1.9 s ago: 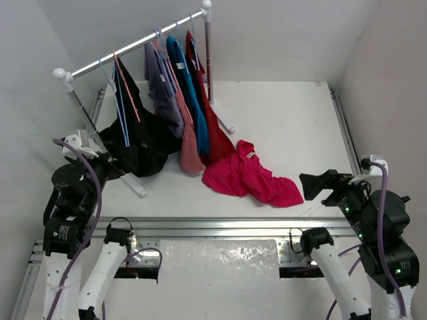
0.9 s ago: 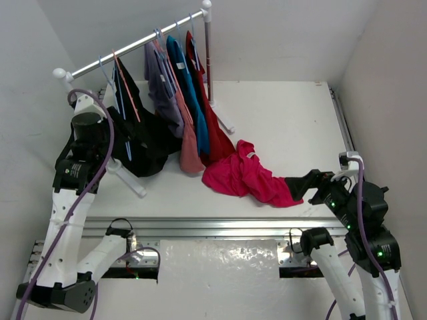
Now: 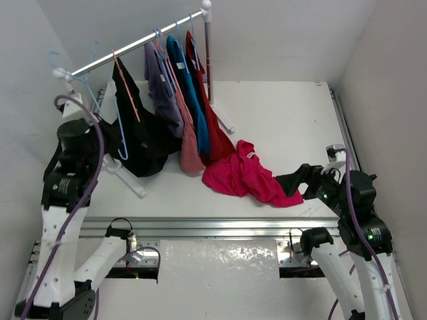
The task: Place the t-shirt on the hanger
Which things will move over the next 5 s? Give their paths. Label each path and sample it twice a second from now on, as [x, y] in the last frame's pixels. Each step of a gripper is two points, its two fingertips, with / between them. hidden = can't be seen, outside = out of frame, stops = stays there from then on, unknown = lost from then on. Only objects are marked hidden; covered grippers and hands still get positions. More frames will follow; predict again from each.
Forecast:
light blue hanger: [100, 97] [110, 117] [133, 135] [172, 141] [176, 132] stops
robot's left gripper: [116, 127]/[116, 127] [116, 156]/[116, 156] [137, 176]/[137, 176] [161, 174]/[161, 174] [165, 164]/[165, 164] stops
robot's right gripper: [278, 177]/[298, 175] [279, 174]/[300, 173] [272, 161]/[292, 165] [260, 154]/[274, 157] [248, 167]/[256, 168] [253, 171]/[258, 172] [254, 170]/[254, 170] [241, 189]/[251, 188] [253, 150]/[264, 151] [248, 150]/[253, 150] [251, 150]/[251, 150]

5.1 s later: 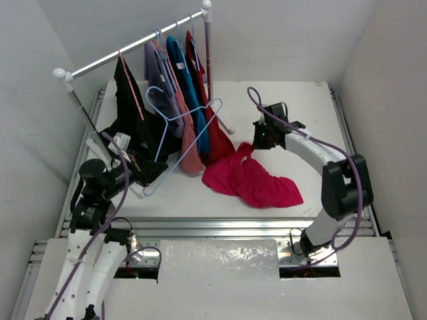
magenta t-shirt: [250, 179] [251, 171] [251, 171] [251, 172] [251, 172] [251, 171] [250, 171] [246, 163] [237, 145] [240, 161] [240, 163]
light blue hanger: [178, 135] [205, 150] [202, 147] [202, 148] [202, 149] [205, 151] [206, 148] [213, 135] [223, 126] [220, 136] [218, 148]
robot's left gripper: [168, 164]/[168, 164] [193, 173]/[193, 173] [192, 170]/[192, 170] [195, 172]/[195, 172] [192, 172]/[192, 172] [196, 174]/[196, 174] [197, 173]/[197, 173] [203, 154]/[203, 154] [215, 151]/[215, 151] [213, 164]/[213, 164] [208, 173]/[208, 173]
robot's right gripper: [253, 146]/[253, 146] [259, 112]/[259, 112] [260, 115]/[260, 115] [260, 116]/[260, 116] [260, 116]/[260, 116] [258, 115]/[258, 115] [252, 116]/[252, 116] [234, 109]/[234, 109] [223, 101]/[223, 101] [220, 142]/[221, 141] [234, 145]/[246, 135]

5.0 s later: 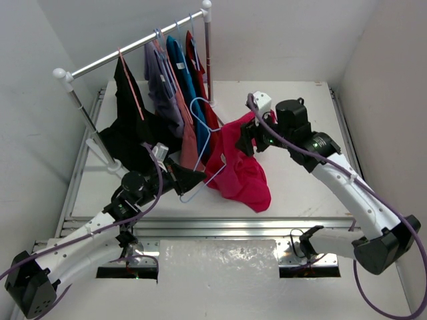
magenta t-shirt: [240, 163] [241, 165] [242, 168] [245, 171] [244, 169] [245, 166] [245, 167] [238, 163] [221, 149] [215, 142] [230, 142]
light blue hanger: [218, 148] [219, 150] [220, 152] [225, 156] [225, 134] [229, 122] [226, 126] [225, 126] [224, 125] [226, 119] [236, 109]
robot's left gripper: [208, 173]/[208, 173] [207, 175]/[207, 175] [208, 175]/[208, 175] [207, 174]/[208, 175] [135, 130]/[151, 129] [194, 168]/[207, 167] [216, 156]/[226, 156] [227, 164]/[227, 164] [161, 120]/[161, 120] [150, 89]/[150, 89] [221, 110]/[221, 110]
robot's right gripper: [235, 144]/[248, 134] [237, 143]/[251, 121] [233, 141]/[242, 120] [234, 137]/[235, 137] [244, 131]/[244, 131] [250, 121]/[250, 121] [245, 127]/[246, 127] [243, 129]/[243, 129] [245, 128]/[246, 128] [253, 119]/[253, 119] [251, 115]/[251, 115]

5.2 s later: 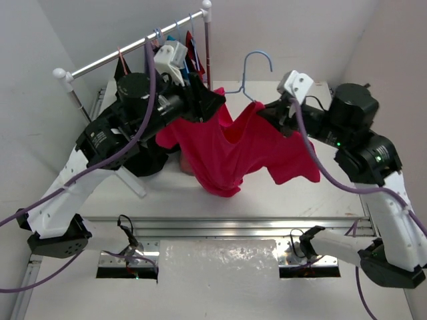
magenta t-shirt: [235, 143] [244, 149] [234, 154] [226, 158] [213, 153] [215, 149] [243, 150] [254, 143] [244, 142] [249, 145] [251, 141]
light blue hanger: [239, 105] [237, 117] [228, 121] [220, 123] [206, 112] [210, 103] [237, 106] [249, 101] [246, 100] [250, 107] [252, 105]
robot's left gripper: [212, 96]/[223, 99] [210, 99]/[226, 126] [214, 97]/[225, 121] [228, 115]/[228, 115] [200, 106]/[200, 107] [209, 86]/[209, 86] [264, 95]/[266, 95] [251, 84]/[251, 84] [251, 73]/[251, 73] [262, 86]/[262, 86] [262, 83]/[262, 83]
robot's right gripper: [258, 110]/[258, 110] [251, 122]/[251, 122] [243, 133]/[243, 133] [247, 130]/[247, 129] [261, 121]/[270, 110] [270, 111]/[297, 96] [313, 123]/[347, 124] [302, 114]/[335, 111] [256, 147]/[277, 142] [258, 138]/[272, 135] [271, 134]/[272, 134]

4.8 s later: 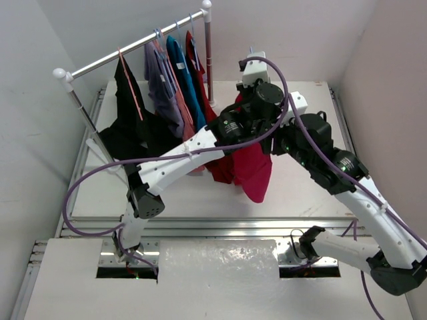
magenta t-shirt: [250, 143] [252, 137] [252, 143] [274, 137] [207, 163] [173, 167] [164, 170] [177, 152] [162, 153] [160, 159] [161, 159]
light blue hanger: [252, 107] [254, 103] [248, 110] [291, 91] [209, 102] [147, 100] [149, 106] [172, 80] [142, 85] [130, 93] [132, 95]
black shirt on pink hanger: [138, 129] [138, 129] [138, 129] [138, 129] [138, 129] [138, 129] [138, 129] [142, 118] [144, 115] stops
robot's left gripper: [260, 83]/[260, 83] [260, 86]/[260, 86] [233, 73]/[266, 73] [107, 124]/[130, 116] [88, 164]/[112, 151] [58, 164]/[66, 149] [70, 161]/[84, 147] [72, 162]/[86, 148] [73, 163]/[88, 149] [77, 163]/[94, 149] [109, 153]/[135, 142]
robot's right gripper: [260, 136]/[274, 132] [268, 138]/[268, 138] [276, 147]/[276, 147] [330, 150]/[330, 150] [264, 154]/[264, 154] [202, 135]/[202, 135] [176, 143]/[176, 143] [199, 109]/[199, 109] [160, 114]/[160, 114] [144, 122]/[144, 122] [151, 143]/[174, 130]

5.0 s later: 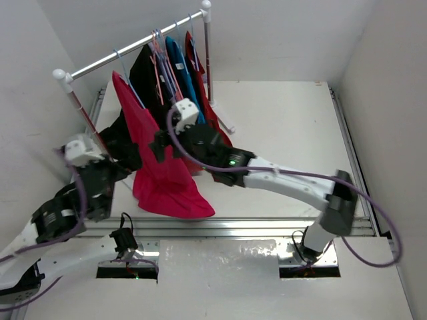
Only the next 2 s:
robot's left gripper: [109, 153]/[135, 142] [99, 168]/[124, 154] [90, 172]/[113, 163] [93, 173]/[119, 166] [96, 172]/[122, 166]
robot's right gripper: [151, 143]/[174, 130] [286, 160]/[314, 153] [310, 182]/[339, 175] [324, 183]/[355, 178] [326, 183]/[356, 179]

